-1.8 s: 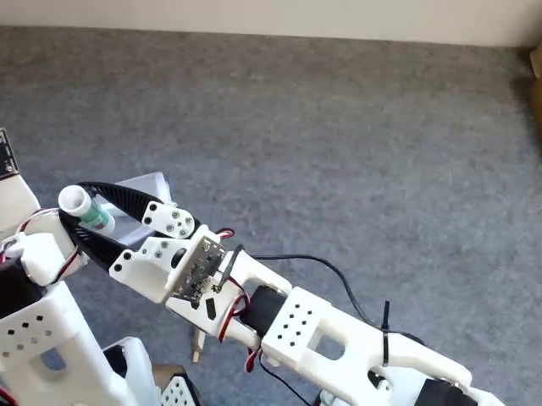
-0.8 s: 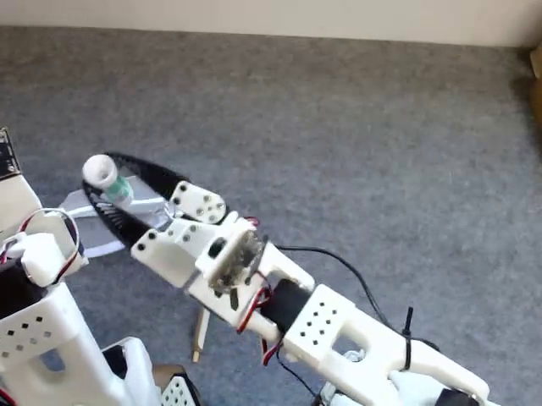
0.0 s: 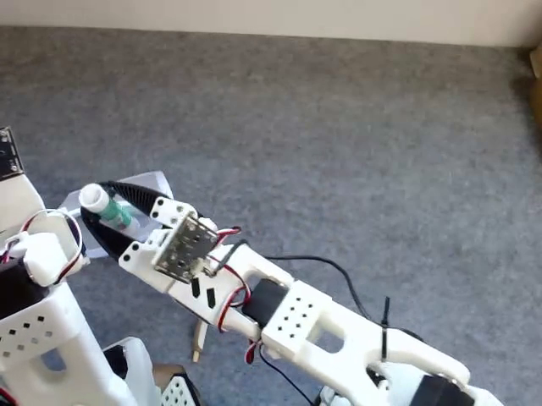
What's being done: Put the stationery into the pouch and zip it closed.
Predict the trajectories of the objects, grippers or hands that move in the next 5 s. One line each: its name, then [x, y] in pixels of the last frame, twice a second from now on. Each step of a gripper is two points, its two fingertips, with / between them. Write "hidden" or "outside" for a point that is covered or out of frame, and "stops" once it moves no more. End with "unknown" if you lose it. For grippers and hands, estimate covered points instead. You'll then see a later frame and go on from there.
green and white glue stick: [110, 211] [110, 217] [110, 207] [86, 220] stops
right gripper: [81, 209]/[98, 183] [81, 216]/[97, 190] [96, 200]/[113, 172] [96, 183]/[115, 154] [122, 174]/[142, 147] [148, 165]/[169, 139] [174, 156]/[196, 132] [192, 193]/[212, 171] [209, 217]/[229, 202] [208, 228]/[230, 220] [207, 245]/[230, 238]

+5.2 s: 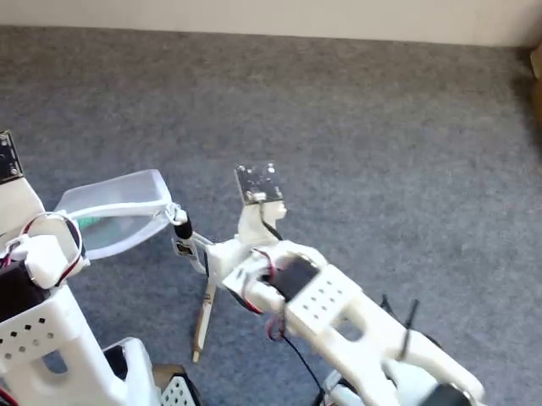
beige pen: [207, 304] [207, 304] [207, 304] [207, 304] [207, 304] [207, 304] [205, 302] [212, 309] [220, 308] [219, 297] [218, 297]
right gripper: [206, 252]/[230, 245] [210, 254]/[235, 249] [214, 256]/[239, 253] [218, 258]/[244, 256] [203, 258]/[231, 256] [195, 254]/[226, 254] [196, 259]/[224, 259] [212, 260]/[227, 261] [218, 254]/[231, 254] [218, 245]/[230, 245] [216, 244]/[228, 244]

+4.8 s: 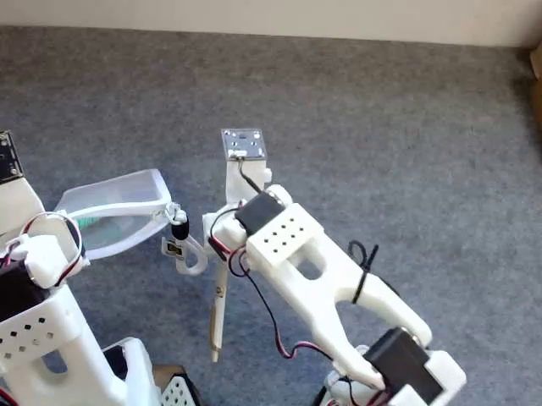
beige pen: [220, 297] [214, 296] [207, 296] [174, 257] [134, 216] [114, 205] [120, 210] [121, 229] [125, 227] [131, 219] [133, 217]
right gripper: [218, 245]/[230, 245] [212, 242]/[224, 241] [205, 239]/[218, 237] [162, 205]/[178, 199] [118, 173]/[135, 161] [96, 168]/[113, 154] [100, 189]/[114, 174] [112, 250]/[120, 236] [124, 252]/[135, 229] [136, 236]/[152, 202] [141, 234]/[153, 212]

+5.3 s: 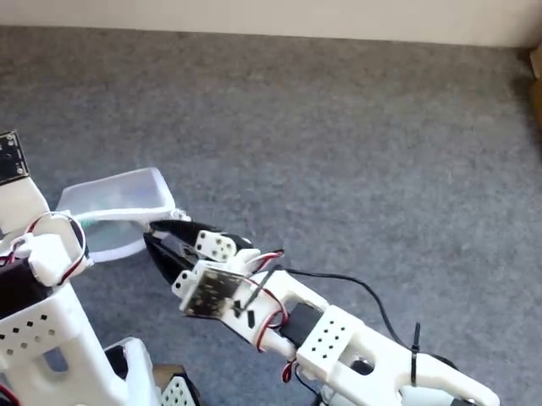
green and white glue stick: [86, 220] [81, 211] [84, 202] stops
beige pen: [133, 217] [119, 211] [117, 208] [120, 207] stops
right gripper: [144, 234]/[151, 223] [113, 227]/[119, 217] [108, 222]/[117, 209] [136, 219]/[155, 189] [164, 220]/[187, 183] [170, 230]/[194, 195] [169, 242]/[191, 208] [162, 237]/[183, 204] [161, 234]/[182, 201] [160, 233]/[181, 202] [160, 233]/[179, 204]

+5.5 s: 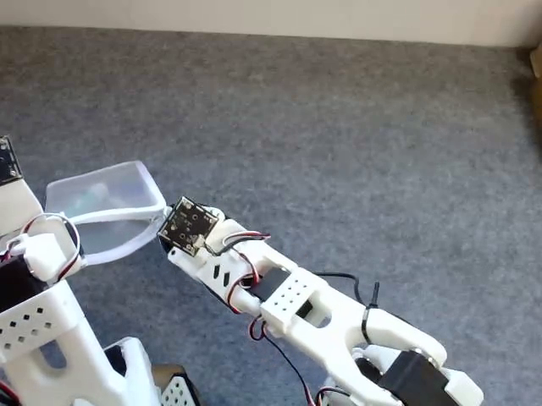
green and white glue stick: [82, 203] [82, 203] [82, 203] [83, 203] [84, 203] [86, 202] [93, 199] [124, 191] [149, 180] [169, 171] [202, 168]
beige pen: [121, 206] [121, 206] [121, 206] [123, 206] [125, 206] [129, 205] [137, 203] [165, 200] [186, 194] [201, 187] [218, 180]
translucent mesh zipper pouch: [107, 211] [107, 211] [107, 211] [108, 211] [109, 211] [112, 210] [121, 208] [150, 204] [173, 197] [191, 190] [215, 182]
left gripper: [66, 233]/[73, 234] [68, 233]/[75, 235] [69, 233]/[75, 235] [69, 233]/[75, 235] [69, 233]/[76, 235] [73, 232]/[79, 233] [81, 228]/[88, 230] [103, 222]/[110, 224] [125, 213]/[132, 216] [153, 206]/[160, 209] [184, 192]/[200, 202]
right gripper: [159, 233]/[177, 206] [164, 230]/[178, 204] [167, 227]/[177, 207] [172, 233]/[181, 218] [177, 240]/[184, 227] [184, 240]/[190, 228] [193, 236]/[200, 227] [213, 247]/[219, 238] [229, 255]/[235, 247] [239, 259]/[245, 252] [244, 262]/[250, 255]

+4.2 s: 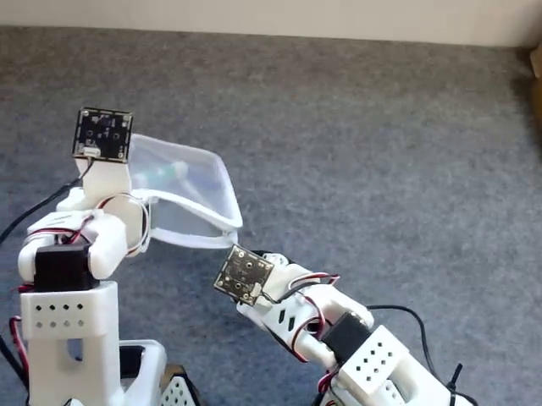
green and white glue stick: [157, 175] [178, 167] [218, 168] [258, 169] [295, 188] [318, 208] [318, 205] [318, 202] [325, 195] [334, 190] [333, 185]
beige pen: [193, 190] [206, 184] [226, 177] [246, 169] [273, 176] [276, 201] [280, 199] [284, 197] [290, 192] stops
translucent mesh zipper pouch: [180, 193] [199, 189] [226, 177] [252, 165] [279, 176] [286, 195] [289, 192] [292, 190] [297, 185] [301, 188] [303, 191]
beige pen: hidden hidden hidden hidden hidden [273, 161] [275, 159] [277, 157] [280, 152] [278, 159] [274, 170]
left gripper: [134, 210]/[141, 212] [166, 203]/[173, 206] [197, 184]/[218, 199] [227, 166]/[263, 192] [240, 162]/[280, 191] [239, 156]/[274, 177] [199, 161]/[240, 174] [159, 166]/[206, 172] [139, 172]/[189, 175] [157, 183]/[205, 198] [174, 195]/[219, 220]
right gripper: [234, 256]/[240, 249] [243, 261]/[249, 255] [245, 262]/[251, 255] [246, 262]/[252, 255] [246, 265]/[252, 258] [246, 265]/[252, 258] [250, 265]/[256, 258] [254, 265]/[260, 258] [260, 259]/[266, 252] [268, 257]/[274, 250] [273, 260]/[279, 253]

